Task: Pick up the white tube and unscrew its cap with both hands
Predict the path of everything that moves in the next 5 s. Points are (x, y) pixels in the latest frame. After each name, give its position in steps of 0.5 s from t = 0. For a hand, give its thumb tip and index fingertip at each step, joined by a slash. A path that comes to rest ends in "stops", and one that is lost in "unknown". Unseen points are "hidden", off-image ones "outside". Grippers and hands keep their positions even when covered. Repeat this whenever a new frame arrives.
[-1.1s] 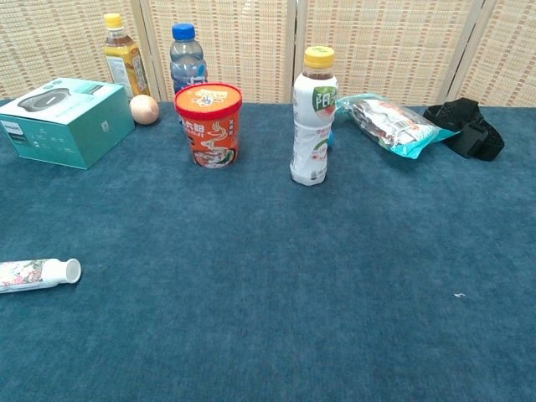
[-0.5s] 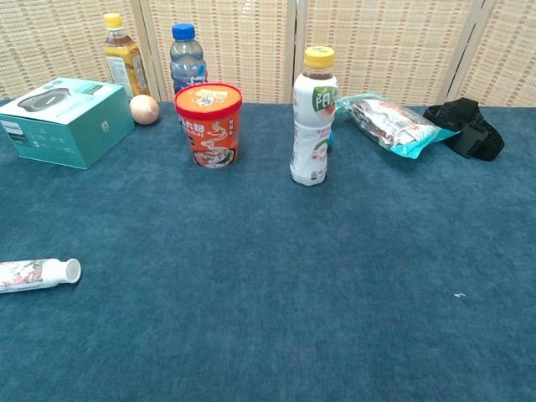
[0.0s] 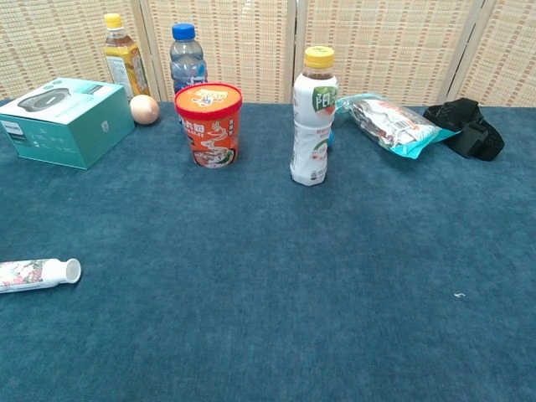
white floral tube with cap: (12, 276) (12, 276) (14, 271) (13, 273) (23, 254) (40, 221) (107, 189) (130, 159) (147, 142) (155, 142) (152, 142)
left robot hand: outside (2, 291)/(33, 237) (12, 289)/(38, 246) (14, 290)/(34, 259) (25, 269)/(40, 239) (43, 234)/(57, 204) (106, 202)/(127, 168) (131, 171)/(151, 133) (149, 153)/(168, 113) (157, 151)/(176, 111) (157, 150)/(175, 111)
right robot hand: outside outside outside outside outside outside (526, 0)/(423, 23) (402, 3)/(286, 54) (303, 20)/(223, 77) (265, 44)/(200, 89) (251, 59)/(191, 100)

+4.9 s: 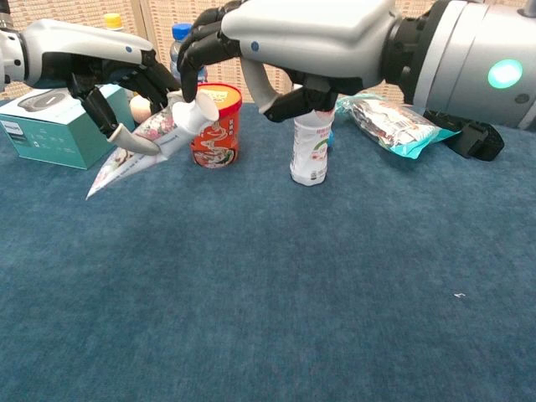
white floral tube with cap: (153, 142) (148, 143) (140, 139) (131, 134) (127, 130) (124, 125) (122, 129) (118, 170) (137, 199) (157, 226) (157, 227)
left robot hand: (157, 150)/(175, 111) (159, 150)/(174, 111) (156, 145)/(170, 108) (151, 140)/(162, 107) (150, 136)/(161, 104) (151, 130)/(161, 98) (149, 134)/(159, 103) (138, 176)/(151, 154) (137, 194)/(157, 180) (26, 164)/(73, 126) outside
right robot hand: (250, 57)/(189, 99) (255, 65)/(200, 107) (262, 69)/(206, 108) (274, 77)/(220, 115) (279, 81)/(226, 119) (278, 84)/(228, 121) (288, 72)/(237, 112) (356, 13)/(287, 55) (461, 0)/(378, 26) (534, 0)/(492, 12) outside

